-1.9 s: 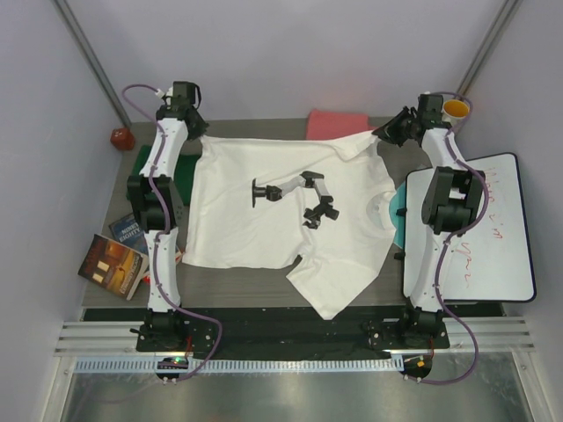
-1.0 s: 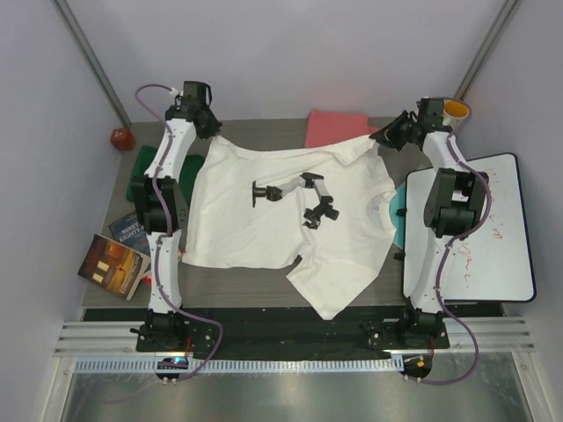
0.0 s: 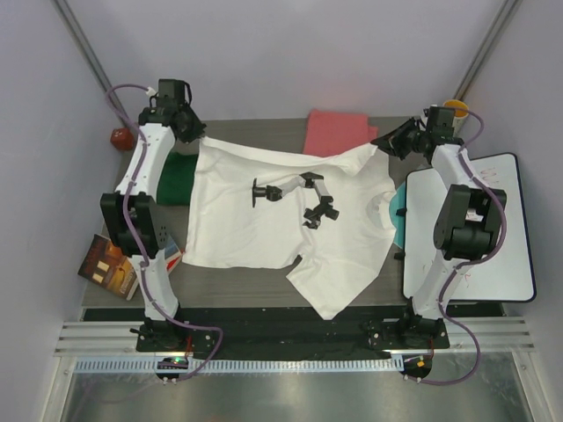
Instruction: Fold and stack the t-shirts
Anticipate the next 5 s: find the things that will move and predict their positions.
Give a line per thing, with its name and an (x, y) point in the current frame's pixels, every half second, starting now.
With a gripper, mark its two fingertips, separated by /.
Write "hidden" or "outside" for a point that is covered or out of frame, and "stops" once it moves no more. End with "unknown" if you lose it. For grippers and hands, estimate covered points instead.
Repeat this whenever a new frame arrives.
white t-shirt with robot arm print: (295, 217) (294, 216) (297, 211) (306, 196) (319, 189) (349, 217) (430, 244) (406, 253) (402, 251) stops
robot's left gripper: (203, 135)/(203, 135) (194, 133)/(194, 133) (165, 133)/(165, 133) (140, 125)/(140, 125) (112, 122)/(112, 122) (83, 145)/(83, 145) (76, 119)/(76, 119) (207, 151)/(211, 147) (298, 198)/(308, 194) (318, 235)/(329, 232) (350, 260)/(359, 259)
robot's right gripper: (373, 143)/(373, 144) (381, 133)/(381, 133) (411, 126)/(411, 126) (451, 105)/(451, 105) (489, 120)/(489, 120) (515, 153)/(516, 153) (493, 121)/(494, 122) (431, 120)/(431, 120) (437, 122)/(438, 123) (438, 141)/(438, 142) (444, 148)/(444, 148)

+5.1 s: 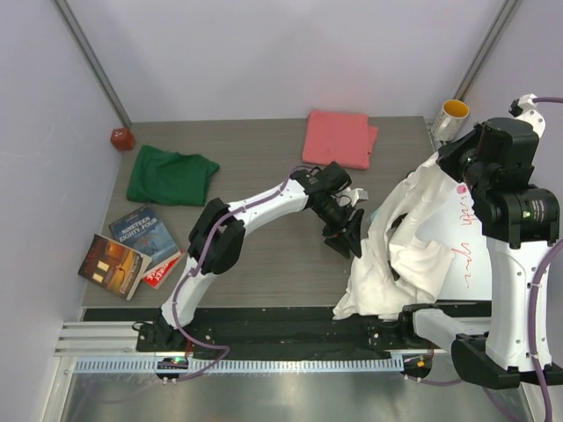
white t-shirt with robot arm print: (400, 255) (399, 259) (388, 258) (371, 251) (344, 234) (333, 234) (331, 234) (331, 234) (331, 234) (331, 233) (321, 216)
robot's left gripper: (352, 259)/(362, 257) (368, 266)/(376, 265) (361, 273)/(361, 273) (326, 263)/(326, 263) (273, 238)/(273, 238) (247, 227)/(262, 226) (253, 220)/(268, 219) (278, 233)/(293, 235) (278, 234)/(291, 236) (282, 238)/(282, 238) (258, 181)/(258, 181)
robot's right gripper: (444, 149)/(444, 149) (443, 167)/(443, 167) (436, 172)/(436, 172) (430, 169)/(430, 169) (424, 164)/(424, 164) (419, 162)/(419, 163) (414, 165)/(414, 165) (413, 165)/(413, 165) (412, 166)/(413, 166) (412, 166)/(412, 166) (418, 163)/(418, 163)

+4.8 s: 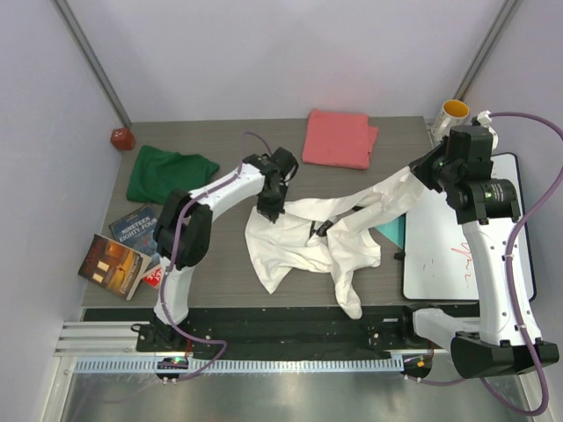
white t-shirt with robot arm print: (331, 232) (305, 188) (321, 163) (304, 191) (304, 210) (293, 237) (292, 235) (292, 233) (291, 231) (291, 238) (291, 243)
robot's left gripper: (274, 220)/(274, 220) (206, 121)/(206, 121) (152, 128)/(152, 128) (92, 129)/(92, 129) (133, 139)/(133, 139) (175, 176)/(175, 176) (200, 153)/(200, 153) (198, 162)/(198, 162) (203, 162)/(203, 162) (201, 173)/(201, 173) (200, 188)/(200, 188)
robot's right gripper: (414, 165)/(414, 165) (444, 140)/(444, 141) (476, 117)/(476, 117) (515, 133)/(515, 133) (466, 110)/(466, 110) (399, 159)/(399, 159) (387, 146)/(387, 146) (379, 139)/(379, 139) (372, 152)/(372, 152) (378, 167)/(378, 167) (371, 193)/(371, 193)

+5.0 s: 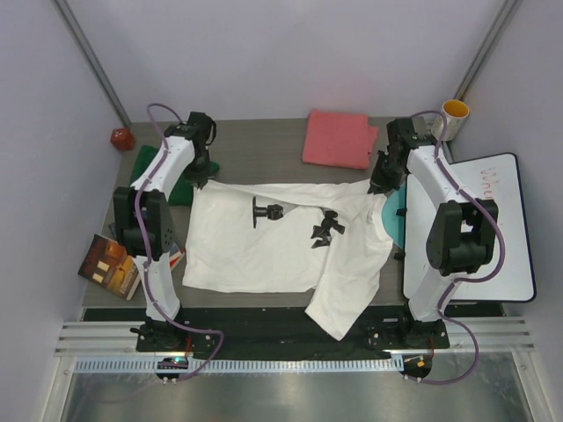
robot's left gripper: (200, 188)/(200, 188) (197, 201)/(197, 201) (195, 207)/(196, 207) (191, 211)/(199, 212) (186, 214)/(199, 214) (196, 187)/(209, 184) (223, 205)/(233, 204) (227, 208)/(227, 208) (221, 206)/(222, 206) (220, 203)/(225, 203) (224, 194)/(227, 193)
robot's right gripper: (371, 193)/(371, 193) (370, 194)/(370, 195) (369, 198)/(369, 198) (367, 205)/(367, 205) (371, 208)/(375, 210) (369, 183)/(372, 185) (367, 203)/(369, 204) (369, 209)/(369, 209) (374, 211)/(374, 211) (382, 201)/(383, 201) (382, 175)/(382, 175)

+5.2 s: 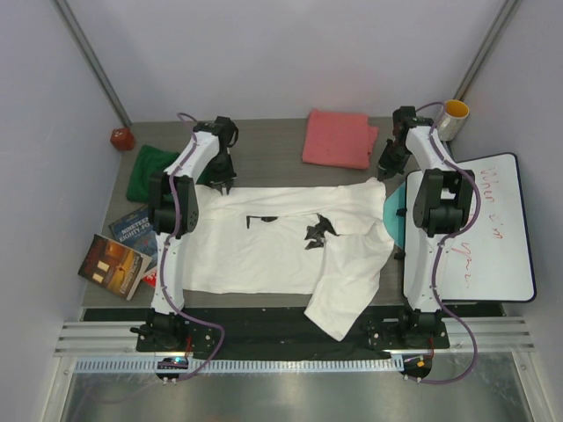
folded green t-shirt: (171, 177) (171, 177) (171, 177) (170, 177) (168, 176) (164, 175) stops
robot's left gripper: (224, 193)/(227, 193) (225, 197)/(227, 197) (225, 197)/(225, 197) (220, 197)/(220, 197) (212, 195)/(212, 195) (203, 194)/(206, 193) (189, 192)/(194, 191) (210, 185)/(216, 183) (249, 201)/(257, 201) (300, 208)/(311, 208) (320, 218)/(330, 217)
robot's right gripper: (379, 180)/(379, 180) (378, 181)/(378, 181) (377, 186)/(377, 186) (386, 185)/(386, 185) (388, 185)/(388, 185) (394, 185)/(394, 185) (396, 184)/(396, 184) (366, 167)/(367, 168) (349, 193)/(353, 195) (350, 210)/(356, 212) (348, 216)/(354, 218)

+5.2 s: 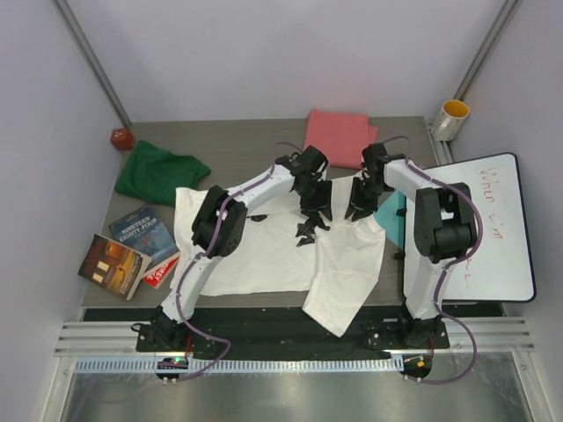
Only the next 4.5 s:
white t-shirt with robot arm print: (284, 244) (284, 244) (284, 244) (284, 244) (284, 244) (284, 244) (286, 244) (290, 240) (294, 236) (296, 234)
robot's left gripper: (321, 220)/(331, 219) (321, 221)/(329, 220) (326, 222)/(328, 222) (322, 221)/(322, 221) (314, 226)/(322, 226) (287, 210)/(297, 209) (257, 196)/(257, 196) (258, 199)/(258, 199) (265, 192)/(265, 192) (251, 190)/(255, 188)
robot's right gripper: (346, 218)/(352, 220) (344, 219)/(350, 221) (344, 220)/(349, 222) (343, 219)/(348, 221) (343, 201)/(349, 203) (354, 198)/(360, 200) (361, 190)/(362, 191) (370, 192)/(370, 192) (380, 190)/(380, 190) (384, 185)/(384, 185)

